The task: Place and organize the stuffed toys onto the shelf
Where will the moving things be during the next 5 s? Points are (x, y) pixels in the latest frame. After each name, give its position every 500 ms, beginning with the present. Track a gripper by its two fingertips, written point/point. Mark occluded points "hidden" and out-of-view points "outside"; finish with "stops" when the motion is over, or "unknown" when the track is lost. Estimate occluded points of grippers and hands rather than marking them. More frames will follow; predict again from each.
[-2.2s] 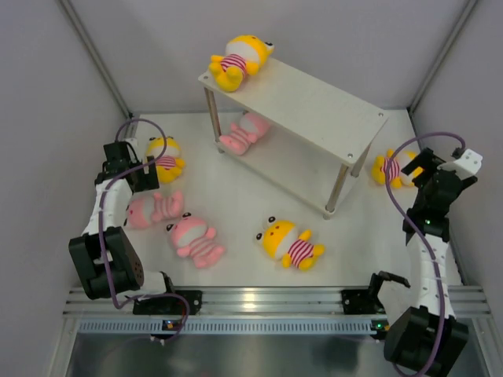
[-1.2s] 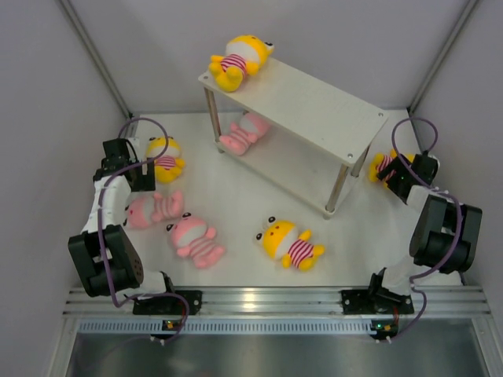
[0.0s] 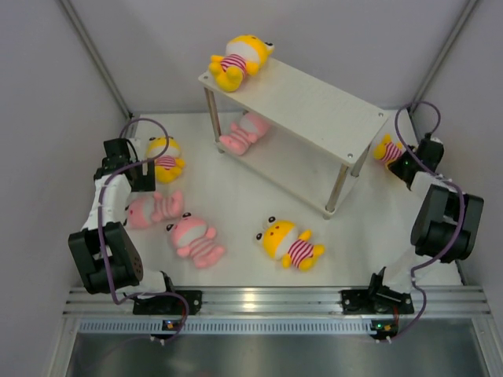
yellow plush frog in striped shirt: (399, 156) (357, 123) (308, 90) (301, 90) (293, 85) (288, 82) (288, 82) (288, 82) (288, 82) (288, 82) hidden
yellow plush frog in striped shirt: (289, 243) (289, 243) (289, 243) (289, 243) (289, 243) (289, 243) (289, 243) (289, 244) (286, 244) (280, 201) (296, 84)
robot's left gripper: (121, 189)/(149, 188) (121, 187)/(149, 186) (121, 187)/(149, 186) (121, 187)/(149, 186) (121, 187)/(149, 186) (122, 187)/(150, 187) (129, 189)/(156, 190) stops
robot's right gripper: (391, 166)/(391, 166) (450, 52)/(451, 52) (323, 104)/(324, 103) (316, 111)/(317, 110) (304, 103)/(304, 102) (297, 102)/(314, 80) (333, 114)/(364, 85) (285, 248)/(290, 227) (301, 261)/(305, 240) (277, 230)/(277, 229) (319, 95)/(320, 94)

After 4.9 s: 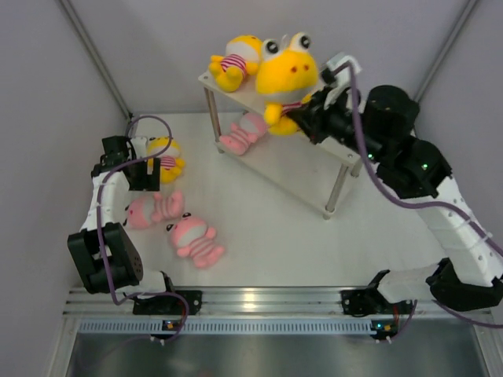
yellow plush frog in striped shirt: hidden (288, 82) (288, 82) (288, 82) (282, 78) (273, 72) stops
yellow plush frog in striped shirt: (286, 82) (325, 88) (329, 97) (328, 98) (319, 90) (311, 83) stops
yellow plush frog in striped shirt: (165, 159) (165, 159) (165, 159) (165, 159) (165, 159) (165, 159) (165, 159) (166, 156) (168, 147) (172, 149) (175, 151)
robot's left gripper: (131, 186)/(158, 187) (131, 186)/(158, 187) (131, 187)/(157, 188) (130, 187)/(157, 188) (130, 187)/(157, 188) (130, 183)/(157, 184) (139, 165)/(163, 169) (162, 170)/(163, 170) (157, 151)/(157, 151) (168, 162)/(168, 162) (174, 168)/(174, 168)
robot's right gripper: (289, 111)/(290, 111) (325, 109)/(333, 109) (323, 103)/(348, 99) (322, 129)/(344, 117) (308, 119)/(322, 111) (299, 110)/(311, 103) (301, 109)/(323, 96) (313, 111)/(337, 95) (309, 118)/(333, 94) (201, 171)/(207, 141) (186, 181)/(188, 155)

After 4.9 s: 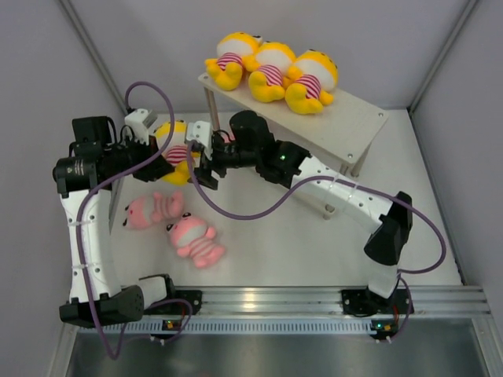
yellow plush frog in striped shirt: (175, 151) (179, 155) (194, 151) (248, 56) (354, 72) (357, 108) (359, 113) (362, 114) stops
pink plush frog: (153, 210) (153, 210) (153, 210) (153, 210) (153, 210) (153, 210) (153, 210) (153, 202) (168, 176) (201, 176) (202, 185)
robot's left gripper: (173, 168)/(173, 168) (173, 166)/(177, 168) (135, 161)/(166, 163) (131, 174)/(161, 175) (139, 173)/(167, 175) (140, 175)/(168, 178) (132, 192)/(160, 196) (143, 216)/(147, 216) (161, 167)/(162, 168) (198, 181)/(199, 182) (199, 185)/(199, 186)
robot's right gripper: (187, 182)/(190, 153) (186, 171)/(186, 170) (201, 159)/(201, 158) (262, 82)/(263, 80) (342, 113)/(343, 112) (347, 128)/(354, 120) (343, 132)/(371, 102) (341, 135)/(369, 103) (304, 135)/(323, 89) (224, 199)/(218, 168) (212, 201)/(209, 188)

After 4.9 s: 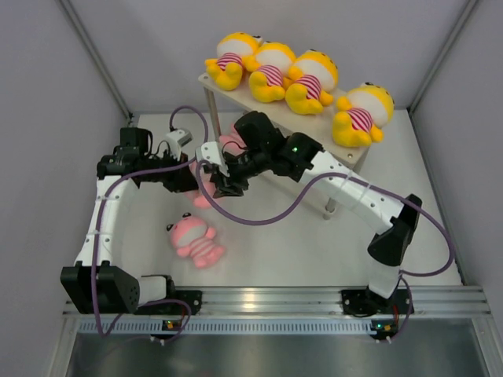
pink plush frog: (201, 184) (204, 188) (235, 178) (260, 168) (277, 162) (285, 157) (294, 159) (296, 159) (294, 158) (285, 155) (284, 154)
pink plush frog: (195, 240) (195, 240) (195, 240) (195, 240) (195, 240) (195, 240) (195, 240) (192, 237) (186, 226) (184, 216) (193, 207)
robot's left gripper: (200, 185)/(200, 185) (195, 186)/(199, 188) (168, 188)/(185, 192) (164, 188)/(181, 192) (164, 189)/(181, 193) (164, 192)/(182, 197) (177, 218)/(195, 232) (186, 238)/(189, 241) (178, 220)/(179, 220) (175, 211)/(176, 212) (185, 203)/(186, 204)
robot's right gripper: (213, 198)/(210, 185) (208, 192)/(208, 192) (242, 196)/(243, 195) (255, 150)/(256, 149) (272, 173)/(273, 173) (272, 172)/(274, 171) (268, 173)/(279, 165) (262, 169)/(280, 157) (271, 168)/(275, 165) (266, 165)/(268, 162) (263, 171)/(273, 150)

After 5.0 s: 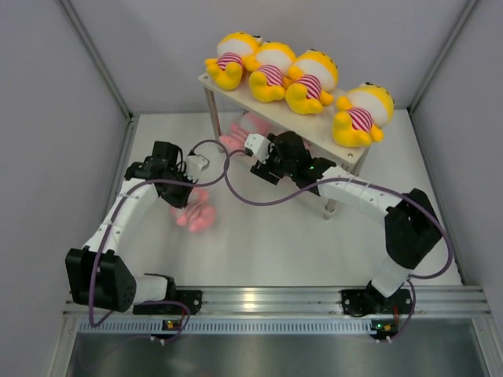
pink plush frog: (193, 207) (204, 207) (210, 209) (250, 202) (290, 181) (308, 175) (315, 179) (320, 175) (328, 177) stops
robot's left gripper: (184, 203)/(185, 204) (200, 200)/(201, 201) (202, 203)/(203, 204) (186, 195)/(201, 208) stops
robot's right gripper: (264, 171)/(274, 151) (229, 214)/(227, 186) (218, 219)/(218, 212) (250, 217)/(251, 216) (290, 181)/(291, 180) (303, 182)/(304, 181) (305, 193)/(306, 193) (307, 191)/(314, 187) (286, 185)/(303, 169) (297, 199)/(310, 184) (307, 189)/(308, 189)

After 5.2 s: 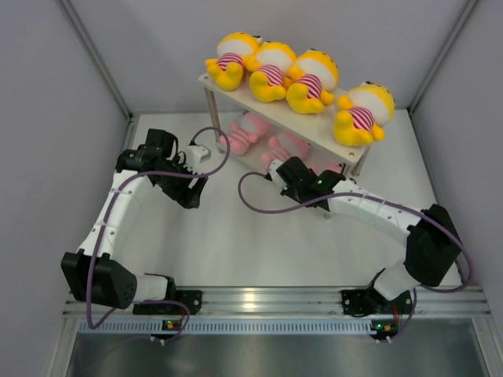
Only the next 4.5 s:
robot's left gripper: (183, 193)/(199, 205) (183, 193)/(199, 205) (183, 193)/(198, 205) (183, 193)/(198, 205) (182, 193)/(198, 206) (182, 194)/(198, 206) (181, 194)/(197, 206) (181, 194)/(197, 206) (176, 193)/(196, 201) (173, 203)/(193, 209)
robot's right gripper: (308, 193)/(308, 192) (307, 202)/(307, 201) (314, 199)/(314, 198) (318, 189)/(318, 187) (319, 194)/(319, 177) (278, 201)/(278, 169) (340, 34)/(390, 16) (457, 110)/(494, 123) (422, 155)/(449, 172) (418, 162)/(442, 181)

